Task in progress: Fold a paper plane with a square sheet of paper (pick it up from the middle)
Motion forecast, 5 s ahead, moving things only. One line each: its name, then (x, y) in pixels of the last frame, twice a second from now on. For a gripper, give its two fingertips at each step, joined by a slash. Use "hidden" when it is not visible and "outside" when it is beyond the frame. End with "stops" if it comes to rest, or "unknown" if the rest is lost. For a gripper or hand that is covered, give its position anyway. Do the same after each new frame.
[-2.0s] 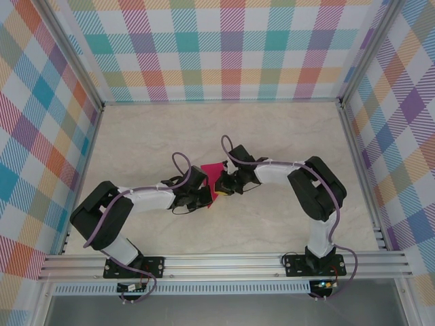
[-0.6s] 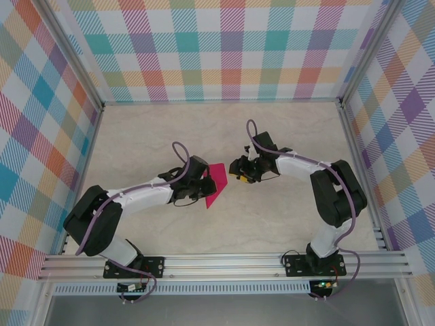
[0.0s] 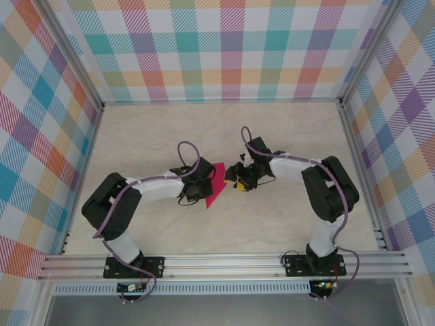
red folded paper: (213, 181) (213, 181) (213, 181) (213, 181) (213, 181) (213, 180) (219, 173) (225, 179) stops
robot's left gripper: (205, 193)/(206, 193) (205, 193)/(205, 193) (205, 193)/(205, 193) (205, 192)/(205, 192) (205, 192)/(205, 192) (204, 192)/(205, 192) (189, 182)/(201, 177) (183, 186)/(200, 182) (199, 185)/(214, 188) (212, 183)/(221, 190) (216, 190)/(220, 193)
robot's right gripper: (225, 181)/(234, 187) (220, 181)/(228, 185) (219, 181)/(228, 186) (217, 180)/(225, 185) (215, 183)/(220, 186) (216, 183)/(216, 183) (223, 171)/(223, 171) (224, 177)/(224, 177) (228, 183)/(228, 183) stops

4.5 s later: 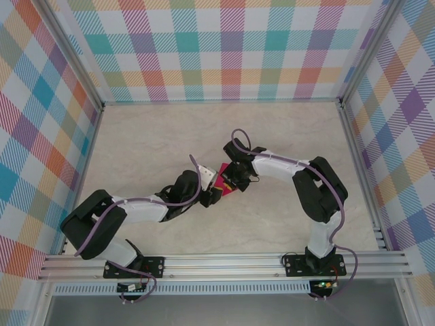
robot's left gripper: (212, 183)/(221, 190) (216, 190)/(220, 193) (219, 191)/(219, 191) (217, 194)/(217, 194) (217, 194)/(217, 194) (217, 194)/(217, 194) (215, 194)/(215, 194) (213, 191)/(216, 191) (214, 188)/(217, 187) (216, 190)/(219, 189) (206, 185)/(212, 184)
robot's right gripper: (227, 186)/(227, 186) (226, 184)/(226, 184) (221, 178)/(232, 187) (227, 174)/(238, 183) (226, 180)/(231, 184) (224, 179)/(229, 182) (224, 183)/(230, 187) (222, 182)/(228, 186) stops

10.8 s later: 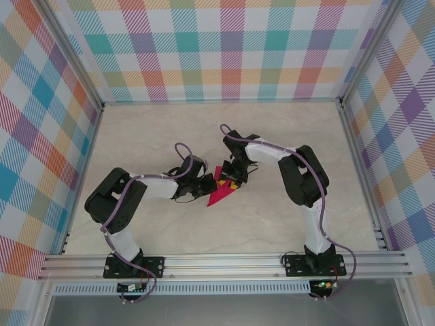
robot's right gripper: (223, 186)/(230, 189) (225, 180)/(232, 182) (221, 179)/(222, 180) (222, 184)/(223, 184) (223, 184)/(223, 184) (226, 178)/(226, 178) (227, 174)/(228, 175) (237, 159)/(238, 160) (223, 178)/(224, 178) (231, 172)/(232, 172) (239, 165)/(240, 165)

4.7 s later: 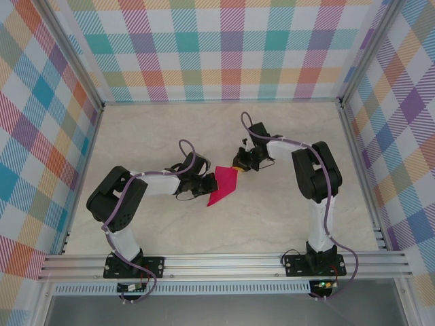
robot's left gripper: (216, 188)/(216, 188) (216, 188)/(216, 188) (215, 189)/(215, 189) (216, 186)/(217, 185) (217, 195)/(220, 194) (212, 199)/(215, 198) (213, 197)/(216, 196) (213, 199)/(216, 198) stops
robot's right gripper: (234, 167)/(235, 167) (231, 172)/(231, 172) (224, 183)/(224, 183) stops

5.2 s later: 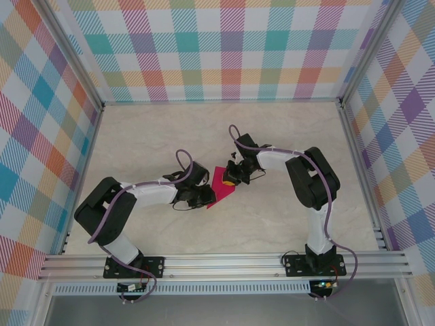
robot's left gripper: (211, 202)/(214, 201) (211, 203)/(214, 202) (211, 203)/(211, 203) (210, 205)/(210, 205) (208, 208)/(208, 208) (204, 208)/(204, 208) (211, 200)/(211, 200) (209, 204)/(209, 204) stops
robot's right gripper: (224, 183)/(225, 183) (224, 183)/(225, 183) (224, 183)/(225, 183) (225, 183)/(225, 183) (225, 183)/(225, 183) (224, 183)/(225, 183) (224, 183)/(225, 183) (224, 183)/(224, 183) (221, 183)/(222, 183) (214, 193)/(214, 193) (214, 197)/(214, 197)

